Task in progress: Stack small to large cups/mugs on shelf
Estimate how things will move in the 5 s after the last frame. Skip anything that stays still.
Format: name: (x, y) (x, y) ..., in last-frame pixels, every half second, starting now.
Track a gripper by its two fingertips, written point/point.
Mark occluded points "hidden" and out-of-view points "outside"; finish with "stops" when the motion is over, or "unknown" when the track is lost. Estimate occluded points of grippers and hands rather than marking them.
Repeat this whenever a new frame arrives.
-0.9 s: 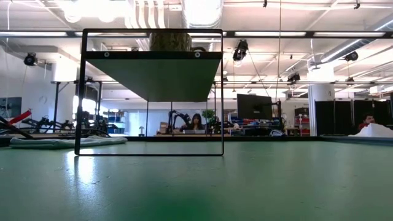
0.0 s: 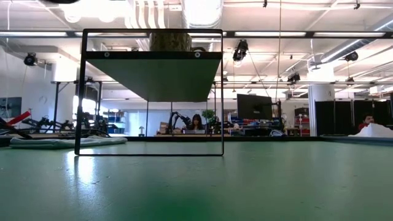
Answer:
tall steel tumbler: hidden (144, 7) (157, 18) stops
robot's left gripper: outside outside (149, 11)/(149, 11) (151, 15)/(151, 15) (153, 15)/(154, 14) (153, 16)/(155, 11) (149, 5)/outside outside outside outside (84, 56)/(81, 49)
robot's right gripper: outside outside outside (187, 25)/(187, 25) (181, 36)/(181, 36) (177, 41)/(177, 41) (178, 40)/(178, 40) outside outside outside (298, 9)/(298, 9)

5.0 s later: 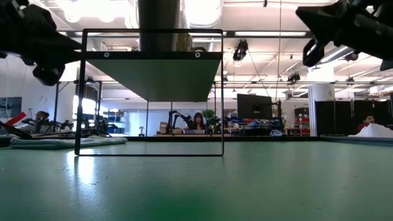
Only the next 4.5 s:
robot's left gripper: (84, 56)/(81, 49) (80, 38)/(78, 32) (85, 61)/(84, 56) (87, 79)/(87, 74) stops
robot's right gripper: (298, 9)/(298, 9) (305, 14)/(305, 14) (310, 24)/(310, 24) (303, 41)/(303, 41) stops

